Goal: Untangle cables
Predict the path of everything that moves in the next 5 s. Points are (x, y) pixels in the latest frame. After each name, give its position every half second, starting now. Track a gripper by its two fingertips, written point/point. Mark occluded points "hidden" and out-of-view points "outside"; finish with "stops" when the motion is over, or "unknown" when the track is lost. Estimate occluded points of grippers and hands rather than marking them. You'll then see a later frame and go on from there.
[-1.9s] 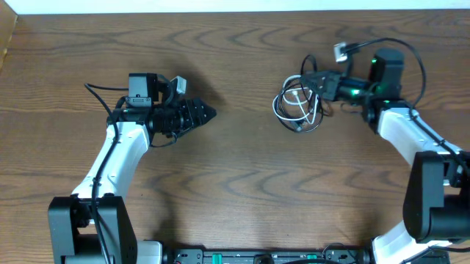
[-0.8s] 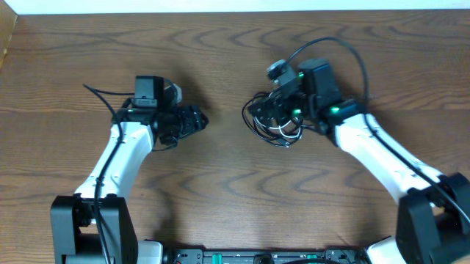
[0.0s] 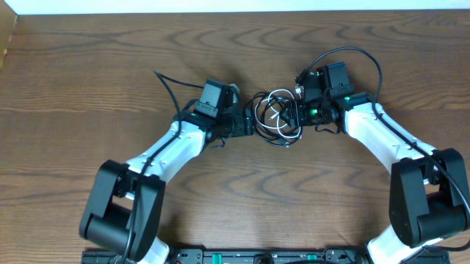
white cable: (278, 114) (278, 114) (278, 114) (277, 112) (276, 111) (278, 105) (280, 99) (282, 94) (303, 84) (302, 90) (293, 106)
long black cable: (272, 121) (272, 121) (273, 121) (273, 121) (272, 120) (266, 119) (260, 118) (254, 117) (253, 117) stops
short black cable: (283, 120) (283, 120) (283, 120) (283, 120) (283, 120) (279, 119) (274, 118) (270, 117) (270, 123) stops
robot's left gripper: (236, 124)/(258, 123) (238, 126)/(260, 126) (237, 122)/(258, 121) (240, 122)/(256, 122) (242, 122)/(254, 123) (236, 120)/(239, 119) (223, 114)/(224, 114) stops
robot's right gripper: (280, 115)/(296, 113) (276, 112)/(289, 113) (277, 108)/(291, 110) (273, 102)/(290, 108) (270, 107)/(270, 107) (279, 74)/(279, 74) (294, 71)/(294, 71) (322, 73)/(322, 73) (366, 52)/(366, 52) (357, 69)/(357, 69) (334, 96)/(336, 96)

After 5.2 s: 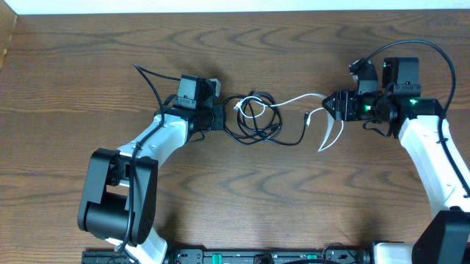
white cable: (291, 114) (277, 128) (281, 139) (283, 141) (282, 142) (282, 142) (281, 144) (275, 143) stops
long black cable: (253, 120) (258, 125) (268, 137) (270, 140) (270, 140) (269, 141) (269, 143) (262, 142) stops
short black cable: (268, 122) (272, 126) (283, 139) (286, 142) (286, 142) (286, 142) (285, 144) (281, 145) stops
robot's left gripper: (224, 116)/(226, 116) (233, 118)/(234, 118) (247, 130)/(248, 130) (248, 130)/(248, 131) (247, 130)/(248, 131) (247, 130)/(248, 131) (247, 130)/(248, 131) (238, 127)/(239, 127) stops
robot's right gripper: (323, 102)/(341, 102) (312, 83)/(321, 79) (276, 99)/(283, 92) (267, 118)/(270, 112) (266, 122)/(269, 115) (268, 120)/(272, 114) (270, 121)/(270, 121) (270, 122)/(270, 122) (266, 117)/(270, 110) (262, 126)/(266, 119) (263, 125)/(267, 117)

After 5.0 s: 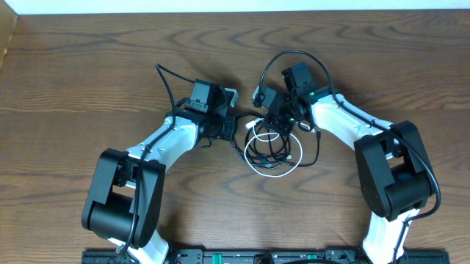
robot's left gripper: (237, 126)/(238, 127) (237, 126)/(238, 127) (238, 125)/(246, 126) (240, 123)/(251, 124) (239, 123)/(250, 124) (243, 127)/(254, 127) (242, 127)/(253, 128) (247, 126)/(257, 127) (246, 125)/(255, 126) (251, 128)/(252, 128) (259, 126)/(260, 126)
robot's right gripper: (263, 125)/(267, 117) (265, 123)/(265, 123) (260, 123)/(260, 123) (259, 122)/(260, 120) (258, 123)/(261, 120) (260, 124)/(263, 120) (261, 123)/(261, 123) (260, 123)/(260, 123) (260, 123)/(260, 123) (258, 125)/(258, 125) (261, 127)/(263, 124)

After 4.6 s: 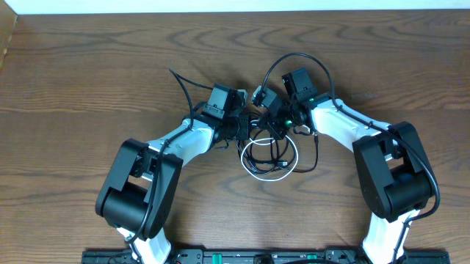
white cable: (269, 147) (273, 149) (273, 150) (275, 147) (278, 147) (276, 145) (277, 131) (259, 117) (258, 109) (252, 103) (231, 92)
long black cable: (262, 145) (267, 146) (265, 147) (264, 146) (264, 144) (263, 142) (255, 123) (246, 113) (251, 105) (249, 95) (221, 81)
short black cable: (280, 149) (283, 150) (283, 151) (282, 150) (281, 150) (281, 148) (267, 129) (253, 115) (254, 106) (255, 100) (236, 88)
robot's left gripper: (251, 127)/(252, 127) (260, 127)/(261, 127) (254, 127)/(255, 127) (249, 127)/(250, 128) (250, 126)/(251, 126) (252, 122)/(252, 122) (257, 100)/(258, 100) (247, 90)/(248, 91) (260, 81)/(261, 81) (265, 82)/(266, 83) (208, 64)/(209, 65)
robot's right gripper: (258, 125)/(258, 125) (262, 129)/(265, 126) (267, 128)/(267, 128) (271, 119)/(271, 119) (283, 123)/(288, 119) (278, 111)/(295, 102) (274, 108)/(290, 100) (267, 97)/(286, 89) (255, 100)/(274, 90) (255, 100)/(280, 90) (261, 106)/(285, 99)

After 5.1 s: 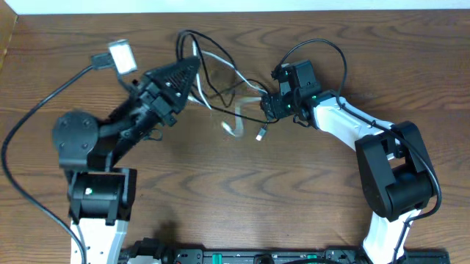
white cable: (226, 89) (226, 78) (236, 74) (232, 87) (211, 110) (182, 135) (198, 136) (214, 141) stops
long black cable: (214, 78) (210, 77) (212, 76) (211, 91) (203, 116) (193, 146) (209, 158) (222, 153) stops
short black cable: (231, 85) (227, 80) (233, 74) (237, 80) (233, 95) (222, 117) (231, 123) (239, 123) stops
robot's left gripper: (198, 61)/(198, 61) (181, 61)/(182, 62) (183, 66)/(184, 68) (183, 88)/(184, 90) (194, 71)/(194, 71) (206, 78)/(207, 78) (216, 93)/(229, 87) (197, 104)/(218, 95) (179, 112)/(201, 103) (185, 126)/(205, 117) (185, 125)/(206, 117)
robot's right gripper: (262, 105)/(287, 97) (271, 99)/(300, 92) (284, 78)/(313, 72) (305, 79)/(335, 77) (285, 95)/(306, 89) (284, 98)/(304, 94) (283, 100)/(305, 97) (292, 99)/(315, 97) (277, 89)/(282, 87) (239, 113)/(253, 106) (237, 101)/(253, 94)

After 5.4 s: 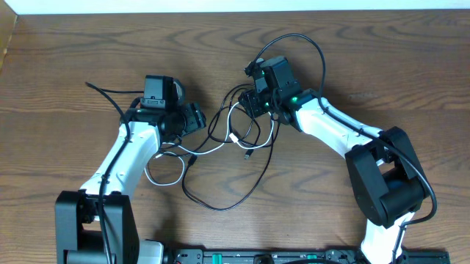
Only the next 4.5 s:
short black cable: (239, 123) (239, 123) (240, 122) (267, 99) (294, 76) (326, 94) (320, 79) (389, 81) (404, 92) (392, 107)
robot's left gripper: (185, 125)/(206, 117) (185, 125)/(206, 117) (191, 117)/(213, 110) (208, 104)/(222, 99) (201, 110)/(217, 103) (188, 116)/(207, 108) (183, 119)/(204, 110) stops
robot's right gripper: (239, 99)/(253, 94) (241, 98)/(250, 94) (238, 93)/(238, 93) (266, 55)/(266, 55) (312, 36)/(312, 36) (361, 53)/(361, 53) (350, 32)/(350, 32) (444, 30)/(444, 30) (429, 49)/(429, 49) (402, 75)/(403, 75)

